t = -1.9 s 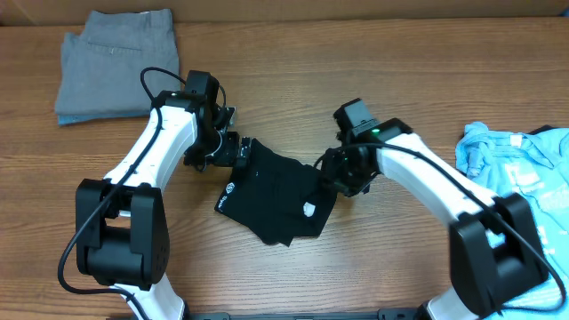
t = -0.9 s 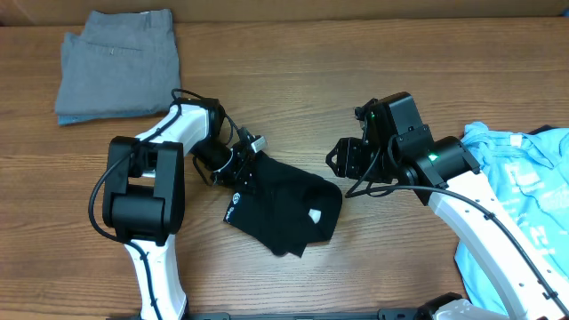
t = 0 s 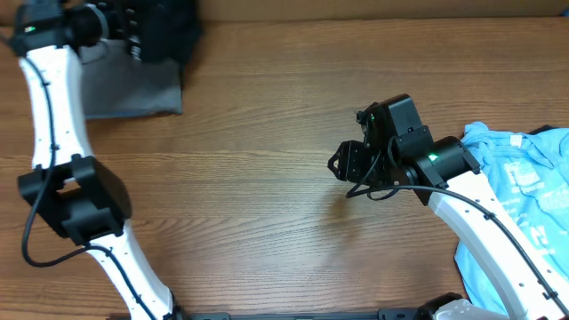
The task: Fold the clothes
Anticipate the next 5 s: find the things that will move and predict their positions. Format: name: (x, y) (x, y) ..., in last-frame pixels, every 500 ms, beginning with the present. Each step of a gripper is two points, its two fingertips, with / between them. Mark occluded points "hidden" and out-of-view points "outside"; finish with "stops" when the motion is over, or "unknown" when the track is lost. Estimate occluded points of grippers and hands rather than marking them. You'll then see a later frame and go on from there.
black folded shirt: (166, 27) (116, 52) (111, 52) stops
robot's left gripper: (138, 10)/(142, 9) (89, 62)/(92, 60) (48, 69)/(56, 50) (66, 8)/(119, 14) (113, 110)/(179, 130) (105, 125)/(174, 143) stops
robot's right gripper: (330, 169)/(348, 172) (332, 174)/(348, 178) (330, 176)/(347, 180) (329, 128)/(352, 129) (343, 102)/(394, 92) (353, 116)/(404, 103) (361, 120)/(415, 101) (423, 119)/(492, 90) (386, 180)/(438, 156) (379, 195)/(426, 172) (369, 202)/(412, 178)

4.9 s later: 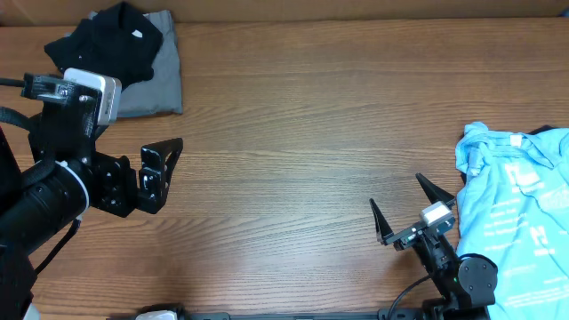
robot's left gripper: (105, 123)/(174, 140) (105, 123)/(174, 140) (105, 123)/(174, 140) (116, 65)/(185, 90) (144, 128)/(204, 152) (159, 171)/(214, 190) (177, 181)/(223, 200) stops

